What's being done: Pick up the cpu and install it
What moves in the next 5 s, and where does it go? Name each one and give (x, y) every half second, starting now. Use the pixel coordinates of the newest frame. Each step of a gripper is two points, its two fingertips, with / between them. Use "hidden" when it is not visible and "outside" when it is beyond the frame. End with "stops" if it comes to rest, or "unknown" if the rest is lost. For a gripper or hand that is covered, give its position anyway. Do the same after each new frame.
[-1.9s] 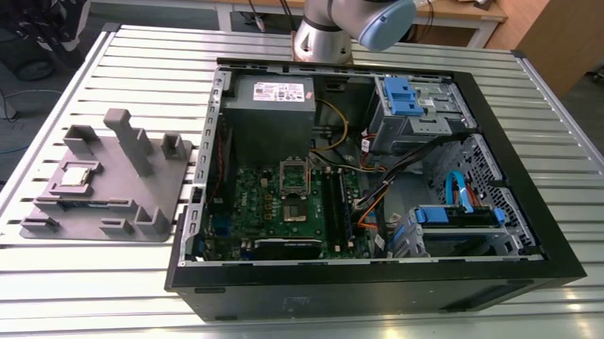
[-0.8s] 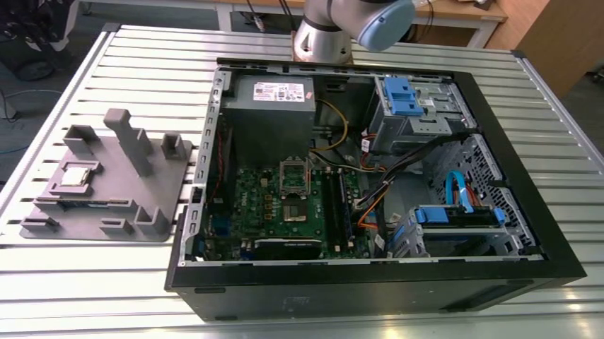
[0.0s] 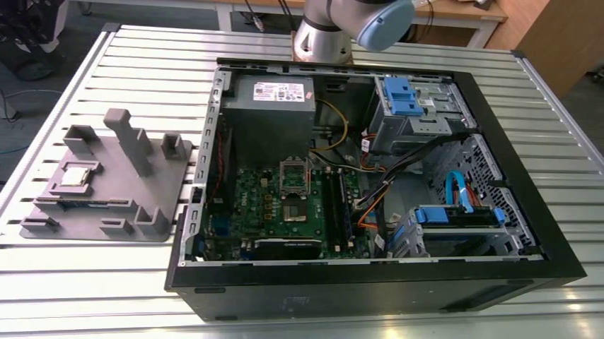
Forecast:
gripper: (59, 77)/(58, 77) (55, 79)/(55, 79) (55, 79)/(54, 79) (51, 79)/(51, 79) (44, 80)/(44, 80) (40, 81)/(40, 81) (40, 81)/(40, 81) (39, 83)/(39, 83) (39, 87)/(39, 87) (39, 93)/(38, 93) (38, 97)/(38, 97)

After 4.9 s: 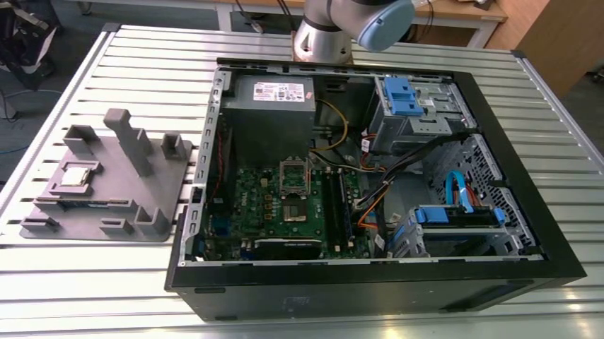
gripper: (38, 96)/(38, 96) (38, 99)/(38, 99) (38, 100)/(38, 100) (39, 101)/(38, 101) (39, 101)/(39, 101) (41, 105)/(40, 105) (42, 112)/(42, 112) (43, 117)/(43, 117) (43, 121)/(43, 121) (45, 126)/(44, 126) (47, 131)/(46, 131)

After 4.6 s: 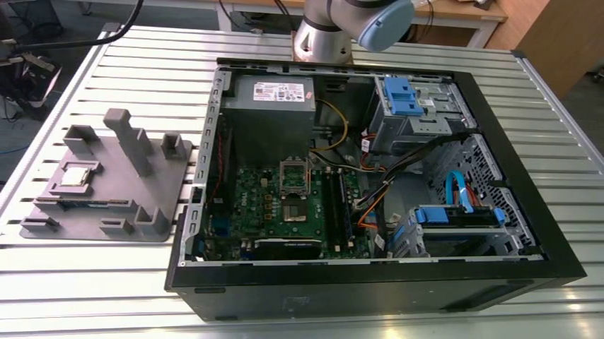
gripper: (45, 127)/(45, 127) (47, 132)/(47, 132) (49, 137)/(49, 136) (52, 142)/(51, 142) (54, 148)/(53, 148) (56, 152)/(55, 152) (56, 155)/(56, 155) (58, 161)/(58, 161) (61, 165)/(61, 165) stops

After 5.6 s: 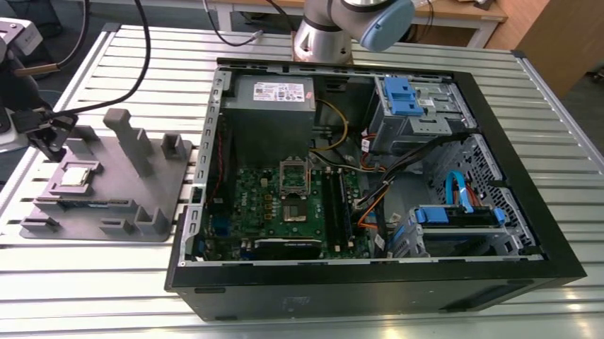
gripper: (63, 167)/(63, 167) (64, 168)/(63, 168) (64, 169)/(64, 169) (64, 169)/(64, 169) (65, 170)/(65, 169) (68, 173)/(67, 173) (70, 175)/(70, 175) (72, 176)/(72, 176) stops

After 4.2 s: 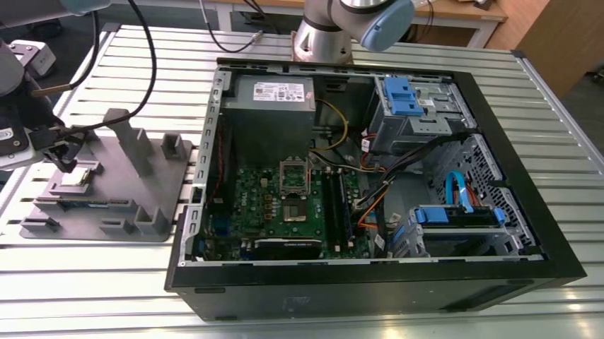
gripper: (74, 178)/(74, 178) (74, 178)/(74, 178) (76, 178)/(72, 178) (82, 179)/(66, 178) (86, 179)/(61, 177) (88, 179)/(61, 178) (91, 181)/(64, 180) stops

